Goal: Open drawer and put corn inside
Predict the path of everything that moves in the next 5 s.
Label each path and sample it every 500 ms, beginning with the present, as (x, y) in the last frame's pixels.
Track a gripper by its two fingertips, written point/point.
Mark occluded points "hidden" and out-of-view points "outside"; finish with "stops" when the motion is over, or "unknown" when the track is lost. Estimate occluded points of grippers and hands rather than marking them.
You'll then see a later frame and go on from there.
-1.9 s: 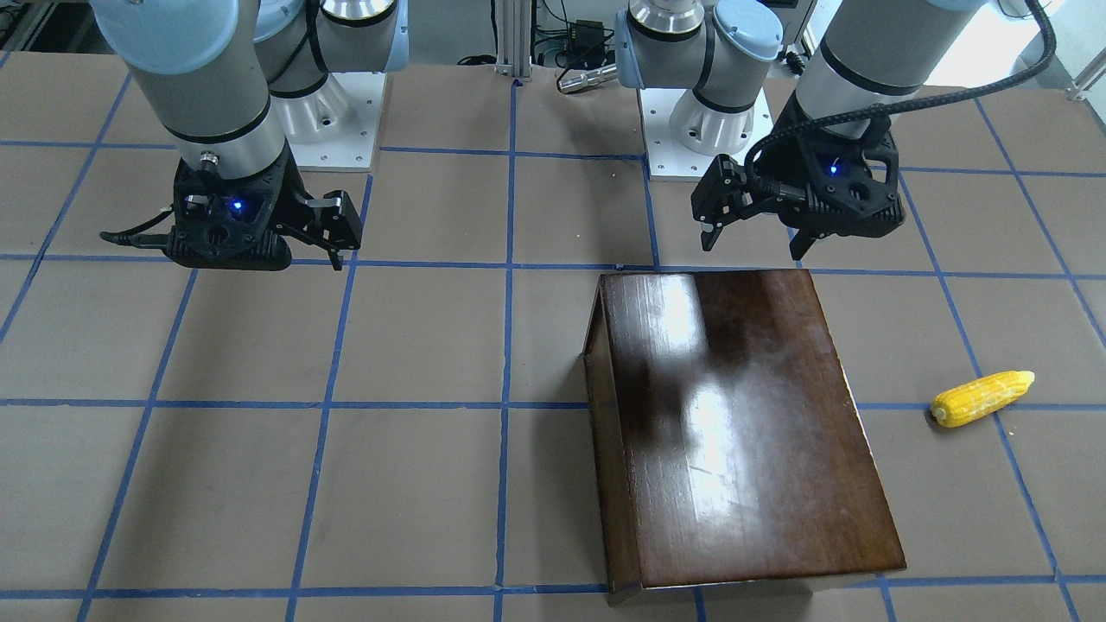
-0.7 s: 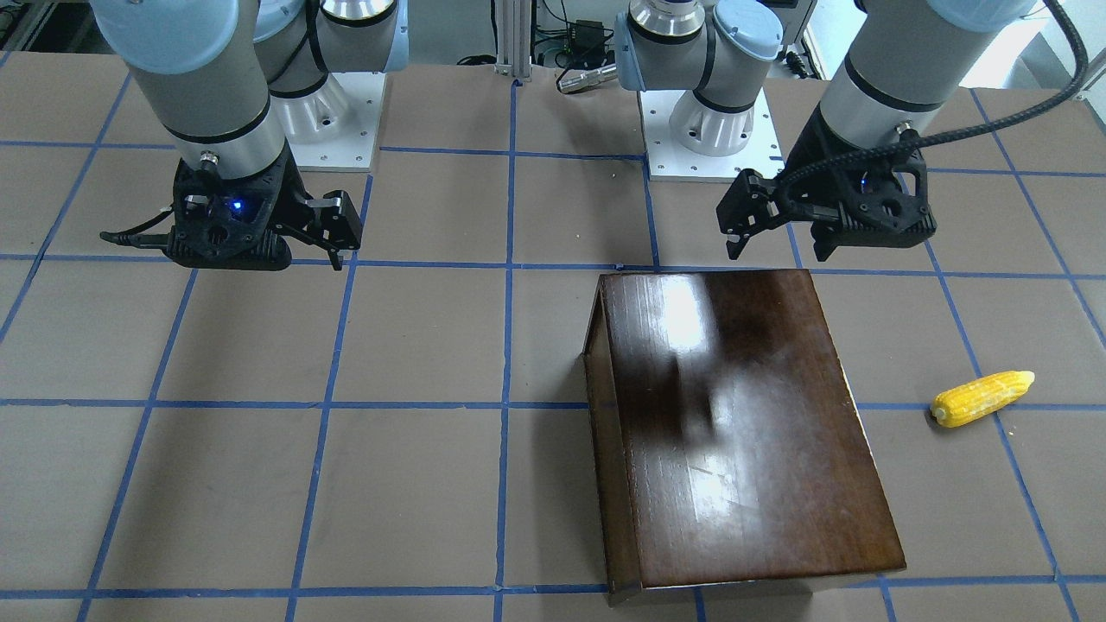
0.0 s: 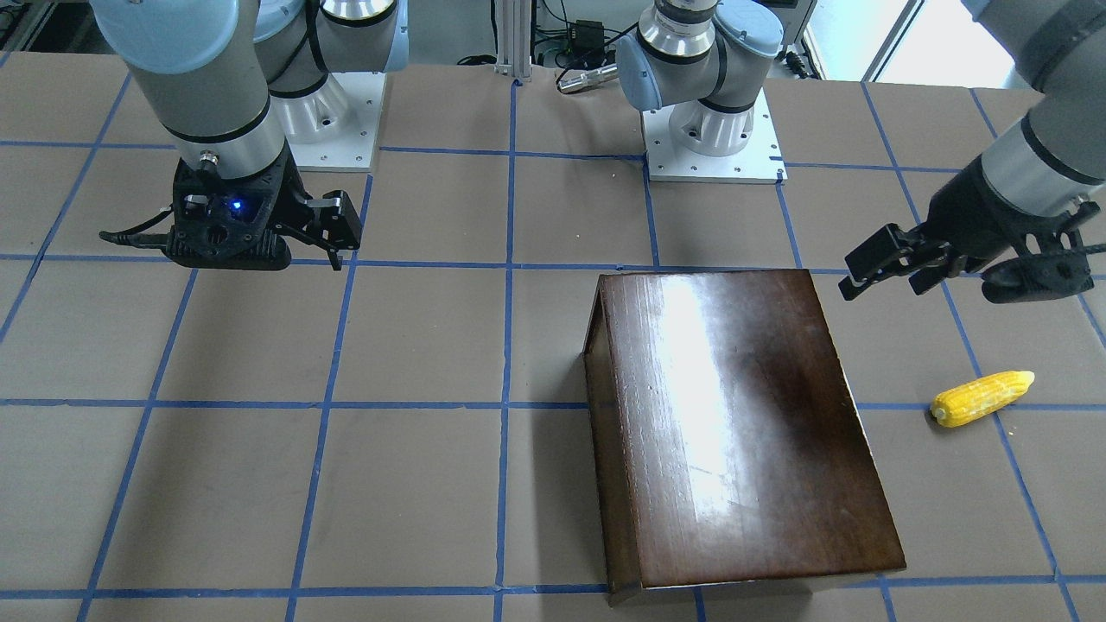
robot's left gripper: (908, 289)/(843, 294) (930, 327)/(873, 327) (923, 363)/(868, 357) (909, 386)/(856, 375) (901, 397)/(851, 387) (890, 408)/(842, 398) (883, 412)/(837, 403) (880, 419)/(834, 409) (879, 418)/(834, 411) (889, 424)/(842, 418) (904, 426)/(854, 421)

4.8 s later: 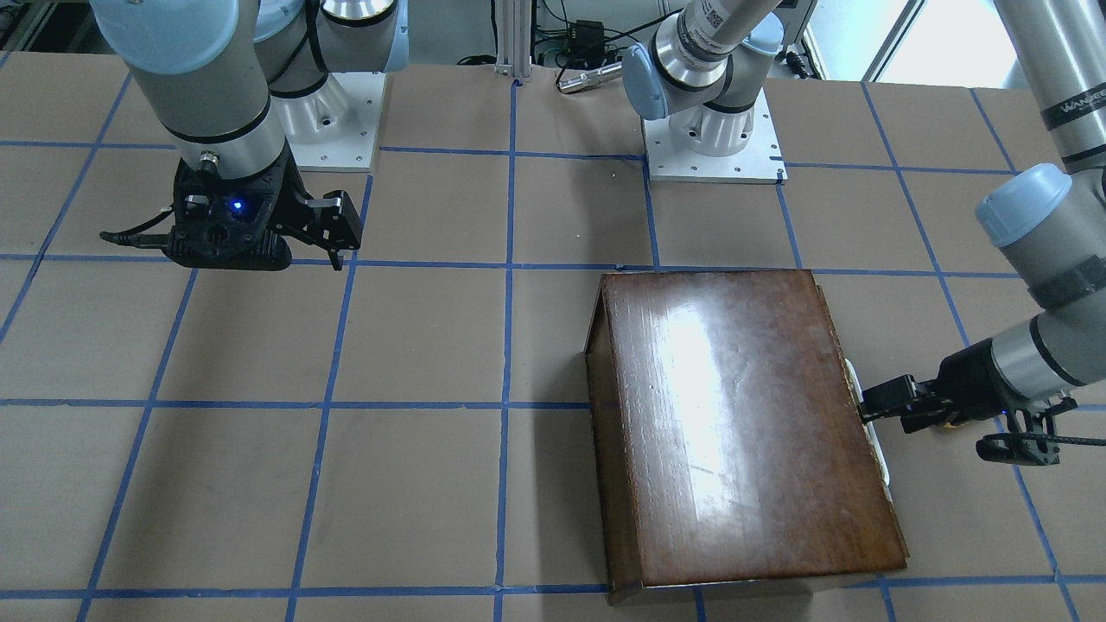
wooden drawer with dark front: (816, 422) (838, 422) (861, 423) (878, 423) (883, 423) stops
robot's left gripper: (898, 426)/(849, 421) (923, 420)/(873, 417) (944, 413)/(897, 412) (960, 409)/(914, 409) (969, 406)/(923, 408) (978, 404)/(932, 407) (1007, 389)/(956, 394) (1025, 367)/(978, 389) (1026, 356)/(985, 388) (1031, 346)/(1001, 387) (1041, 337)/(1033, 388)

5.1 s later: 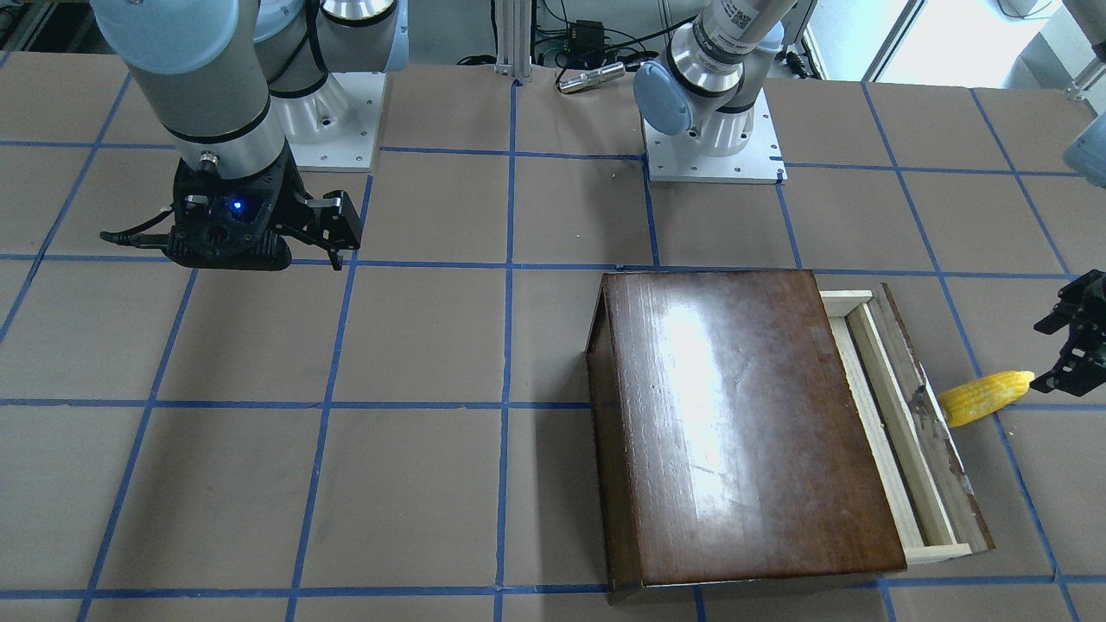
yellow corn cob: (982, 397) (982, 397) (982, 397) (982, 397) (982, 397) (979, 399) (977, 400) (977, 404) (978, 409) (1010, 390) (1042, 369)
robot's left gripper: (1040, 335)/(1036, 388) (1040, 331)/(1059, 391) (1022, 344)/(1056, 403) (993, 352)/(1029, 408) (979, 366)/(1016, 419) (972, 370)/(1007, 422) (968, 377)/(996, 420) (967, 396)/(982, 417) (975, 403)/(983, 415) (1003, 393)/(1012, 405) (1056, 366)/(1065, 378)

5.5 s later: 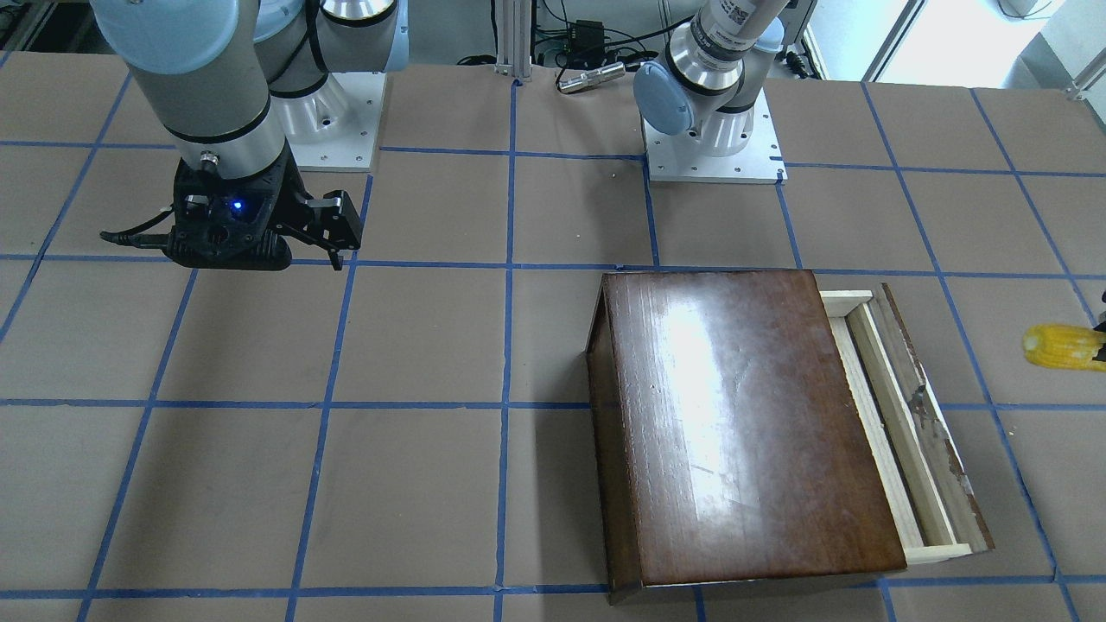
yellow corn cob: (1075, 349) (1068, 352) (1061, 355) (1040, 358) (1009, 360) (977, 368) (944, 378) (912, 387) (911, 395) (910, 401) (909, 404)
robot's left gripper: (1087, 345)/(1094, 359) (1085, 340)/(1089, 353) (1066, 349)/(1065, 361) (1043, 358)/(1038, 369) (1002, 354)/(992, 363) (951, 340)/(938, 345) (922, 353)/(907, 356) (911, 372)/(896, 372) (908, 380)/(893, 379) (919, 389)/(895, 389) (925, 387)/(884, 388)

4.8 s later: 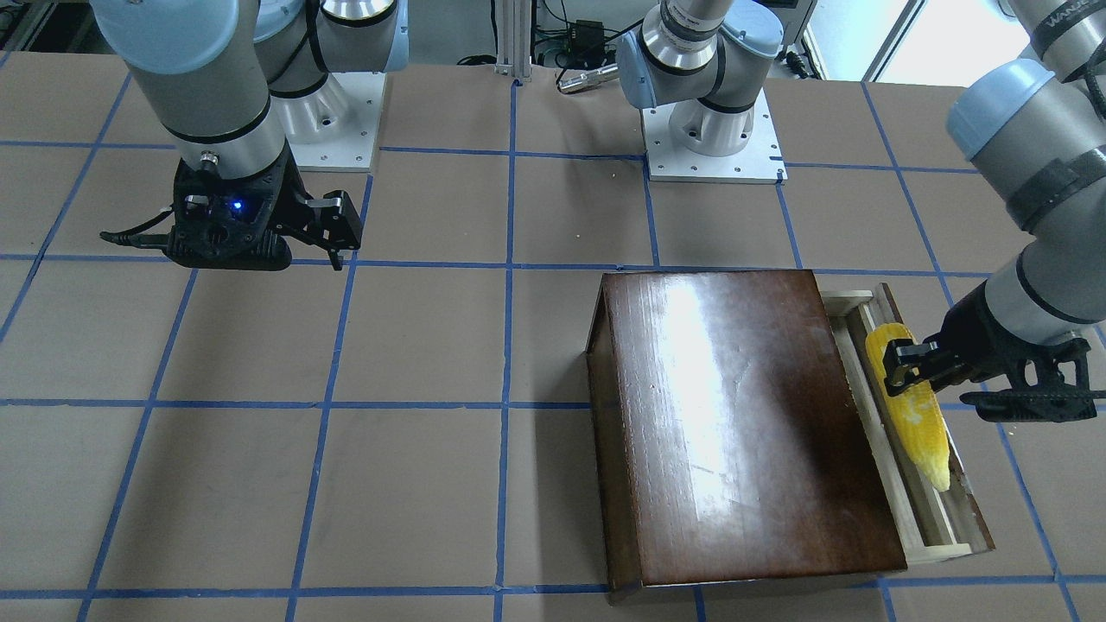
robot's left gripper: (919, 389)/(889, 389) (932, 384)/(881, 386) (967, 367)/(895, 372) (979, 334)/(900, 347) (894, 302)/(809, 313) (790, 273)/(705, 275) (771, 215)/(687, 209) (798, 206)/(710, 199) (786, 203)/(699, 193) stops

